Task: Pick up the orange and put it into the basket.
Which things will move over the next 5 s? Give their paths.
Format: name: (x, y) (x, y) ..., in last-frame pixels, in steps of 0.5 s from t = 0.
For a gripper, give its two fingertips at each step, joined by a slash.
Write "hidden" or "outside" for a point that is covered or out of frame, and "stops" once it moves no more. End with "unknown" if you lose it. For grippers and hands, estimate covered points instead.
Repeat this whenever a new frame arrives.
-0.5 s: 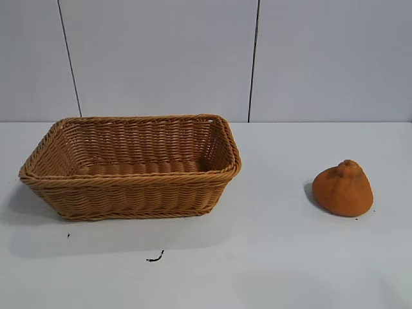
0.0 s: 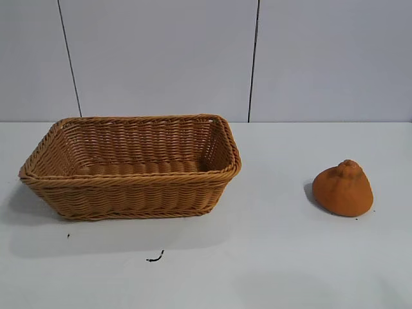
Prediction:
orange with knobby top: (343, 189) (343, 189) (343, 189) (344, 189) (345, 190) (345, 187) (339, 126) (332, 64) (237, 75) (158, 122) (145, 158)
black robot gripper: outside outside outside (346, 95)/(405, 96) (330, 149)/(389, 148) (314, 197)/(373, 195) (319, 133)/(357, 130) (324, 69)/(341, 66) (231, 83)/(244, 78) (154, 130)/(166, 124) (125, 142)/(173, 135)

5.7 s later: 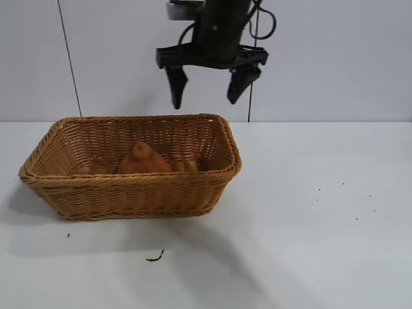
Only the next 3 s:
black robot gripper: (177, 109)/(232, 104) (290, 95)/(343, 96) (333, 93)/(388, 95) (366, 96)/(402, 99) outside outside outside

